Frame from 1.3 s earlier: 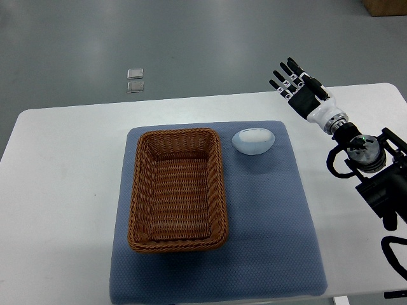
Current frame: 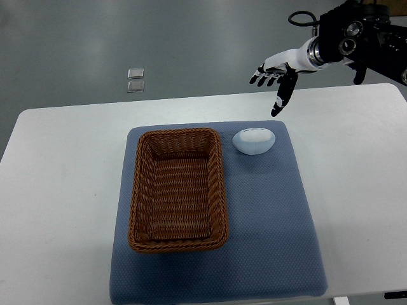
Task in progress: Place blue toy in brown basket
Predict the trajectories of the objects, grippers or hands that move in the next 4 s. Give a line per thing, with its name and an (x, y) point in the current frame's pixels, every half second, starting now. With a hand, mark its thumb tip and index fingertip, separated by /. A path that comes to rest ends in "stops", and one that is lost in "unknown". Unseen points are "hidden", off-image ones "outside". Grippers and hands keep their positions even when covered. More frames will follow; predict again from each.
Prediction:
light blue oval toy: (253, 141) (253, 141) (253, 142) (252, 137) (240, 100) (147, 141) (176, 164) (180, 176) (183, 184)
five-fingered robot hand: (273, 115)/(251, 83) (258, 140)/(238, 109) (252, 152)/(235, 125) (248, 150)/(234, 129) (232, 105)/(223, 86) (138, 147)/(125, 125) (168, 169)/(158, 150) (173, 182)/(156, 152) (162, 173)/(137, 134)

